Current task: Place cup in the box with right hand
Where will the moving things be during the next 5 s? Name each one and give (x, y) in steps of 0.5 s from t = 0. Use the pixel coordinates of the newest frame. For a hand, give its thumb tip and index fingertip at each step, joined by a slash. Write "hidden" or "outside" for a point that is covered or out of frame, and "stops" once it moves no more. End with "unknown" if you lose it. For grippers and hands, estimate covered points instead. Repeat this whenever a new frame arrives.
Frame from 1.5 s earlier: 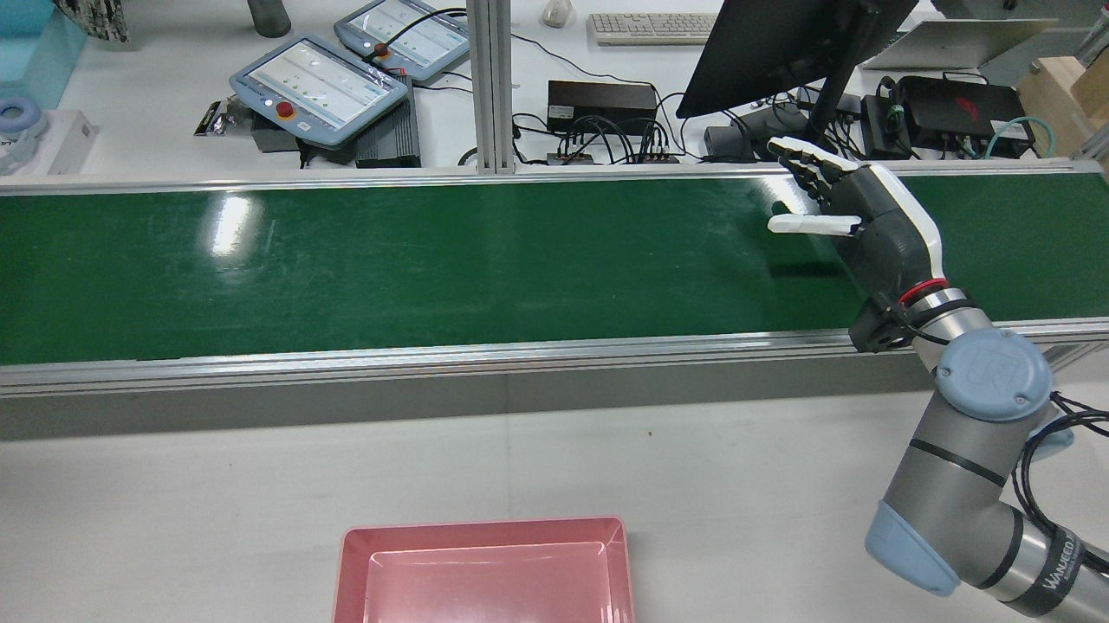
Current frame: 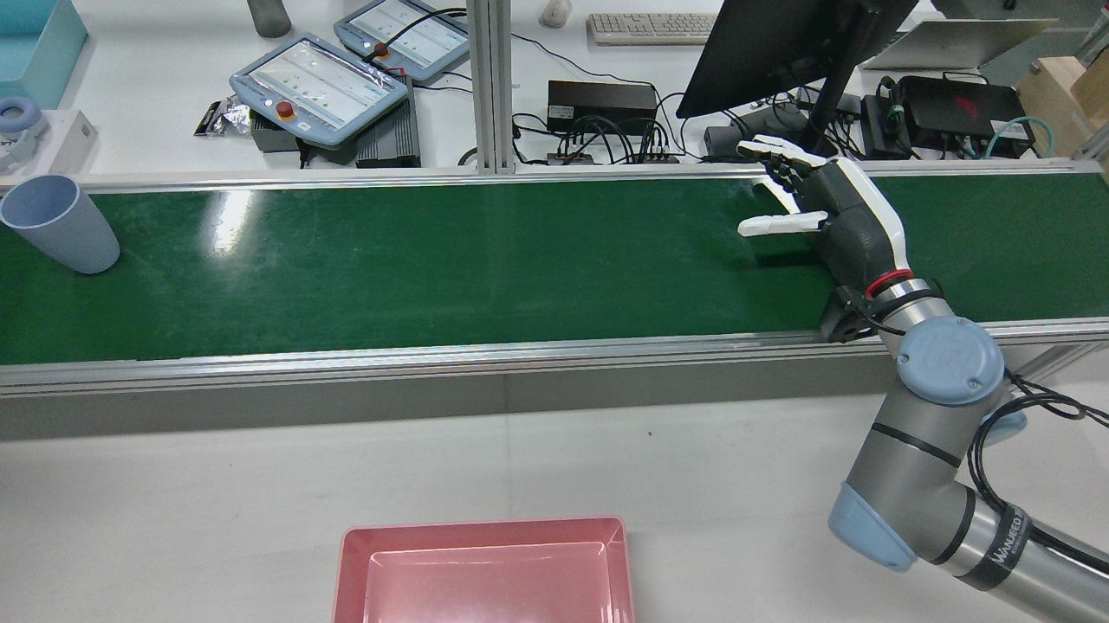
blue plastic cup: (61, 223) (163, 219) (268, 216) (370, 212) (472, 210) (574, 207) (669, 205) (748, 201) (776, 192) (750, 208) (653, 261)
five-fingered robot hand: (742, 228)/(740, 145) (740, 227)/(739, 148) (741, 232)/(738, 150) (740, 226)/(739, 146) (741, 232)/(737, 149) (740, 231)/(736, 149) (740, 234)/(736, 151) (738, 230)/(735, 155) (746, 208)/(749, 153) (721, 226)/(719, 168) (620, 298)/(608, 218)

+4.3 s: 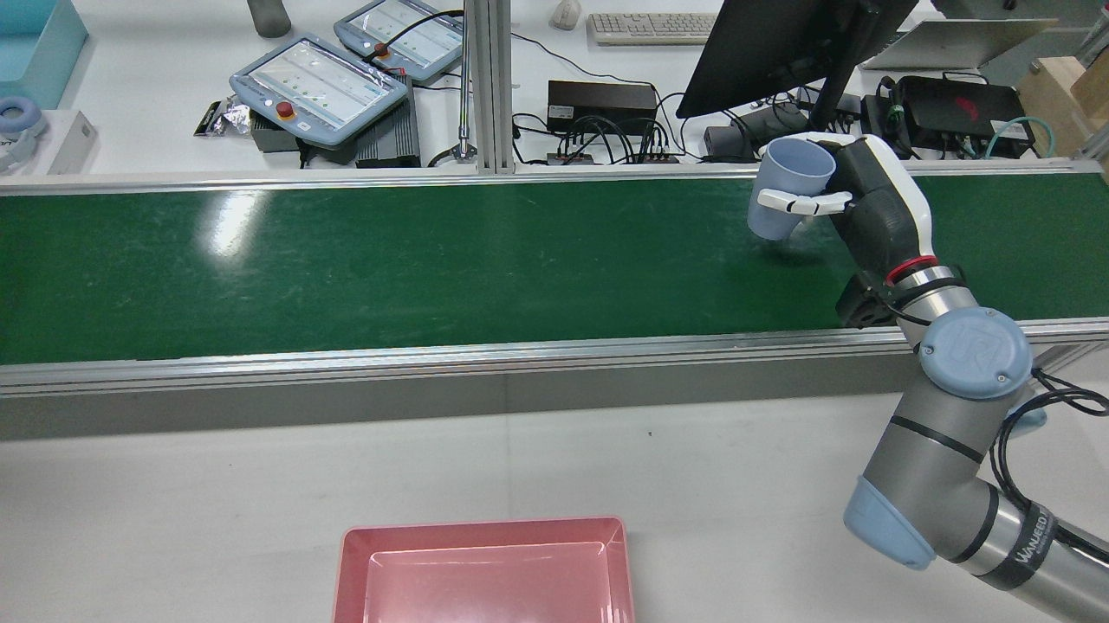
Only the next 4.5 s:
blue plastic cup: (788, 187) (692, 240) (582, 361) (493, 487) (474, 556) (509, 574) (525, 571) stops
five-fingered robot hand: (761, 197)/(762, 149) (660, 269)/(652, 198) (547, 407)/(533, 322) (464, 546)/(443, 447) (464, 612)/(417, 481) (504, 568)/(466, 438) (642, 415)/(616, 302) (792, 258)/(773, 162) outside outside

